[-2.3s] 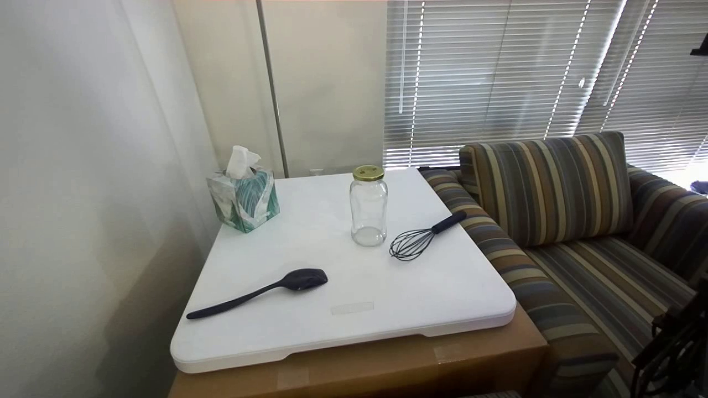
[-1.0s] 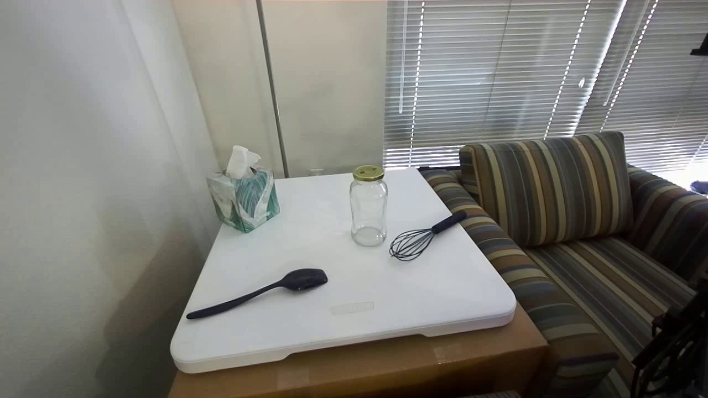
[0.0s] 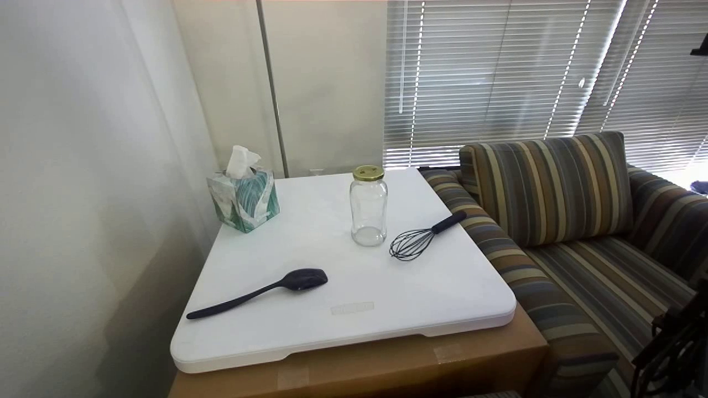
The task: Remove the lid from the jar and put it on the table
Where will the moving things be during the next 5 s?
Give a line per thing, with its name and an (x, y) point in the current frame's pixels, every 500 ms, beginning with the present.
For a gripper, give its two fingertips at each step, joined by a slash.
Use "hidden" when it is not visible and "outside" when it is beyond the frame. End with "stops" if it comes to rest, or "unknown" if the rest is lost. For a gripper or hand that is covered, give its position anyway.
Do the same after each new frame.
gripper: outside outside outside outside outside outside outside (462, 2)/(454, 2) (436, 22)/(427, 32) (428, 49)/(420, 60) (422, 85)/(411, 93)

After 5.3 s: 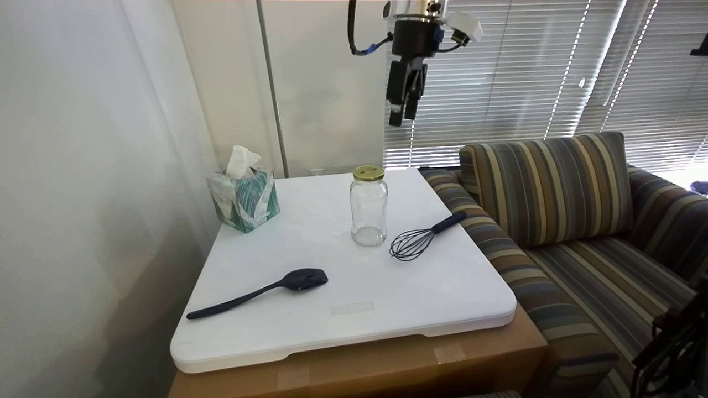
gripper: (409, 118)/(396, 125) (383, 136)/(368, 145) (374, 153)/(358, 166) (373, 161)/(358, 176) (375, 167)/(360, 182) (378, 167)/(364, 183) (383, 167)/(368, 185) (386, 171)/(369, 190) (384, 168)/(366, 187) (380, 173)/(362, 187) (378, 175)/(362, 186)

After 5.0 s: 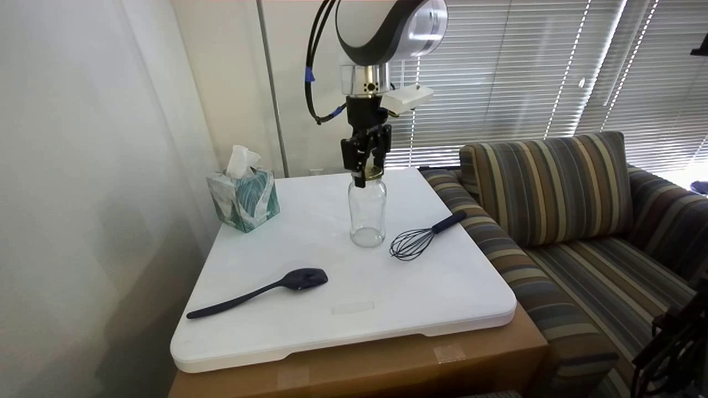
gold jar lid: (367, 172) (365, 165) (365, 156) (379, 149) (400, 152) (414, 170) (424, 187) (423, 203) (420, 204) stops
gripper: (378, 175)/(362, 186) (375, 171)/(359, 183) (373, 160)/(357, 170) (388, 151)/(372, 160) (413, 153)/(398, 162) (433, 175)/(416, 183) (434, 190)/(414, 196) (436, 211)/(414, 216) (433, 210)/(410, 213) stops

